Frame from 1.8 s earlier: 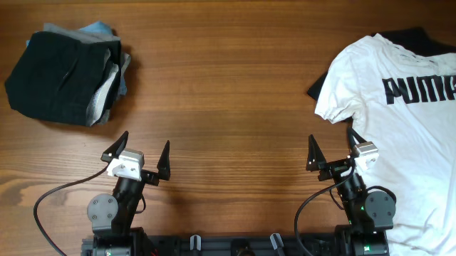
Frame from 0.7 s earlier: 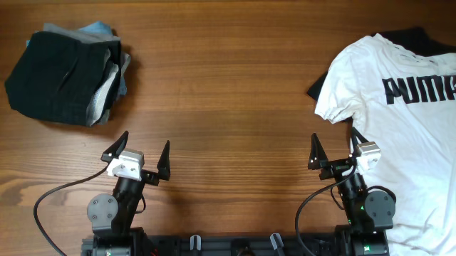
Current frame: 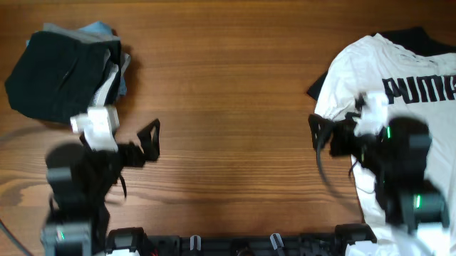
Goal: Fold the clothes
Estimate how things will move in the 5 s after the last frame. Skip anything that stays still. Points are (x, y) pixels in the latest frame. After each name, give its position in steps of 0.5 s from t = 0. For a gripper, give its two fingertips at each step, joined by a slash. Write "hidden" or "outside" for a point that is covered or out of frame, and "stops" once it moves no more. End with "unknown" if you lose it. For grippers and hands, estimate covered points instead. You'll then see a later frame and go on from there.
white Puma t-shirt: (401, 135) (401, 135) (402, 136) (382, 147) (343, 159) (299, 169) (299, 168) (299, 167) (299, 167) (292, 153) (269, 130)
robot's left gripper: (117, 122)/(155, 123) (125, 105)/(159, 96) (125, 105)/(159, 95) (128, 104)/(157, 96) (77, 84)/(121, 78) (203, 92)/(227, 97) (235, 113)/(241, 119) (153, 75)/(167, 75) (247, 85)/(262, 100) (267, 118)/(267, 119) (154, 52)/(170, 52)
robot's right gripper: (311, 120)/(347, 118) (320, 70)/(338, 74) (325, 88)/(327, 89) (375, 59)/(376, 59) (198, 128)/(224, 105) (297, 72)/(330, 78) (297, 77)/(330, 84) (303, 81)/(338, 89) (301, 82)/(336, 90) stops

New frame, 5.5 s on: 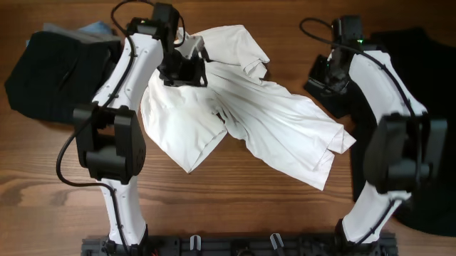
white Puma t-shirt: (238, 107) (238, 107) (238, 107) (238, 107) (238, 93) (238, 85) stops
black garment: (405, 127) (411, 132) stops
robot's left gripper: (191, 82)/(206, 83) (179, 75)/(200, 81) (161, 80)/(184, 86) (113, 80)/(143, 76) (110, 78)/(146, 74) (117, 95)/(152, 89) (159, 146)/(178, 139) (165, 146)/(180, 141) (163, 151)/(185, 142) stops
robot's right gripper: (318, 82)/(320, 83) (384, 105)/(384, 106) (315, 94)/(334, 103) (299, 163)/(315, 168) (326, 91)/(326, 91) (350, 72)/(376, 89) (340, 95)/(358, 107) (341, 88)/(359, 101) (340, 85)/(351, 94) (332, 87)/(340, 94) (337, 97)/(348, 110)

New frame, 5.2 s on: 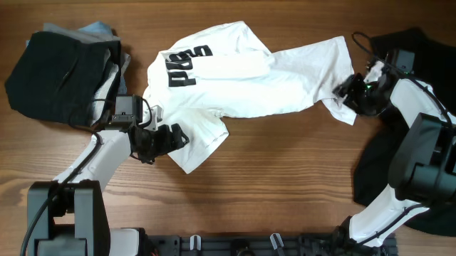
white Puma t-shirt: (238, 86) (238, 86) (238, 86) (238, 87) (237, 94) (238, 106) (238, 115) (238, 121) (237, 128) stops
robot's left gripper: (162, 150)/(187, 141) (162, 150)/(187, 140) (162, 150)/(187, 141) (169, 151)/(186, 144) (174, 176)/(174, 176) (124, 174)/(133, 164) (151, 165)/(158, 158) (123, 169)/(124, 169) (120, 172)/(125, 167) (139, 150)/(146, 145) (134, 124)/(148, 119)
robot's right gripper: (335, 90)/(345, 100) (323, 83)/(334, 93) (330, 89)/(330, 89) (341, 86)/(341, 87) (339, 101)/(339, 101) (353, 150)/(353, 150) (352, 142)/(352, 142) (353, 161)/(355, 162) (352, 90)/(364, 97) (344, 83)/(344, 83) (314, 85)/(319, 87)

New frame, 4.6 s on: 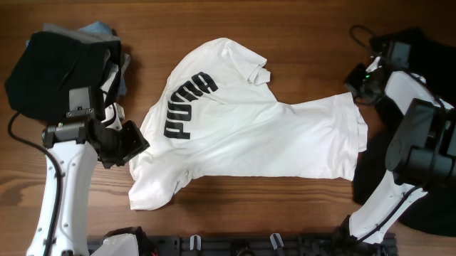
white Puma t-shirt: (238, 129) (239, 128) (240, 127) (247, 125) (253, 123) (249, 124) (242, 124) (240, 124) (225, 120) stops
robot's left gripper: (137, 151)/(147, 144) (133, 125)/(148, 119) (142, 147)/(142, 147) (136, 138)/(148, 133) (165, 97)/(181, 97) (148, 104)/(148, 104) (142, 92)/(147, 92) (172, 78)/(173, 78) (141, 58)/(157, 55) (139, 101)/(140, 100) (125, 87)/(147, 78)
robot's right gripper: (351, 82)/(351, 82) (307, 89)/(312, 91) (263, 93)/(281, 91) (295, 76)/(296, 76) (300, 69)/(314, 74) (285, 83)/(299, 85) (294, 92)/(302, 94) (291, 88)/(304, 91) (289, 88)/(306, 92) (294, 112)/(300, 114) (307, 105)/(310, 106)

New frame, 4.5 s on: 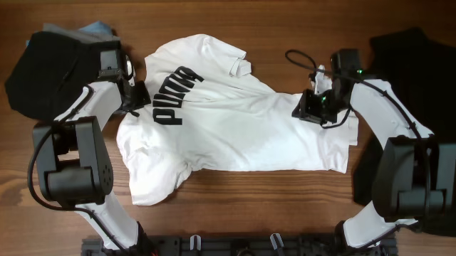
white Puma t-shirt: (224, 120) (225, 118) (225, 117) (227, 115) (229, 113) (230, 112) (230, 113) (227, 117) (224, 120) (224, 121) (225, 113)
robot's left gripper: (138, 101)/(138, 101) (126, 88)/(149, 79) (176, 115)/(177, 115) (168, 135)/(171, 134) (168, 135)/(172, 133) (167, 135)/(172, 133) (166, 136)/(173, 133) (155, 138)/(164, 134) (147, 140)/(160, 134) (205, 134)/(210, 135) (220, 160)/(225, 161)
robot's right gripper: (293, 115)/(300, 117) (308, 104)/(312, 105) (311, 108)/(329, 113) (344, 102)/(356, 115) (354, 99)/(355, 100) (351, 81)/(361, 93) (352, 130)/(353, 130) (371, 142)/(390, 159) (348, 121)/(358, 128) (343, 107)/(349, 117) (352, 35)/(353, 36)

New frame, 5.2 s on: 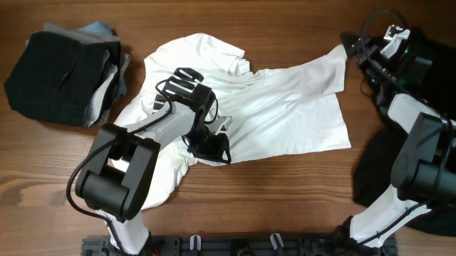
white Puma t-shirt: (225, 111) (225, 111) (224, 112) (229, 117) (232, 122) (232, 122) (234, 122) (237, 125) (237, 125) (237, 125) (239, 120)
robot's left gripper: (219, 160)/(228, 161) (172, 111)/(186, 111) (134, 110)/(153, 105) (125, 119)/(146, 114) (110, 132)/(130, 124) (119, 120)/(119, 120) (153, 124)/(153, 124) (132, 123)/(142, 119) (137, 114)/(146, 111) (142, 103)/(142, 103) (123, 101)/(142, 96)
robot's right gripper: (343, 36)/(353, 48) (342, 132)/(349, 138) (335, 134)/(337, 136) (354, 172)/(354, 173) (347, 144)/(363, 160) (322, 135)/(324, 137) (322, 145)/(326, 149) (324, 148)/(330, 155) (328, 149)/(336, 158) (328, 148)/(336, 158) (327, 145)/(338, 157)

